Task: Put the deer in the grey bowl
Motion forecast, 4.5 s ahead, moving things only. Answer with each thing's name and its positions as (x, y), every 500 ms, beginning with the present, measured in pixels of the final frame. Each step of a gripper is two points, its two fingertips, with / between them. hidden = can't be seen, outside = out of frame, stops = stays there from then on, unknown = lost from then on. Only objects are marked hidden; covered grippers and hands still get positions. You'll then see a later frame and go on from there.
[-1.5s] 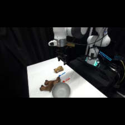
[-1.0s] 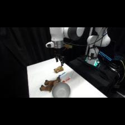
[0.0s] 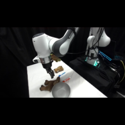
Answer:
brown plush deer: (50, 85) (50, 85) (50, 85) (51, 85) (50, 85) (47, 82) (51, 81) (59, 86) (63, 88) (63, 89)
grey bowl: (61, 91) (61, 91) (61, 91) (60, 91) (62, 93) (62, 93) (62, 93) (62, 93) (63, 93) (63, 95)
robot gripper: (48, 73)/(52, 78) (49, 78)/(52, 83) (51, 82)/(54, 87) (51, 83)/(54, 87) (51, 84)/(52, 86) (48, 79)/(50, 81) (52, 77)/(54, 79) (60, 82)/(63, 84) (63, 85)/(65, 88) (62, 85)/(65, 90)

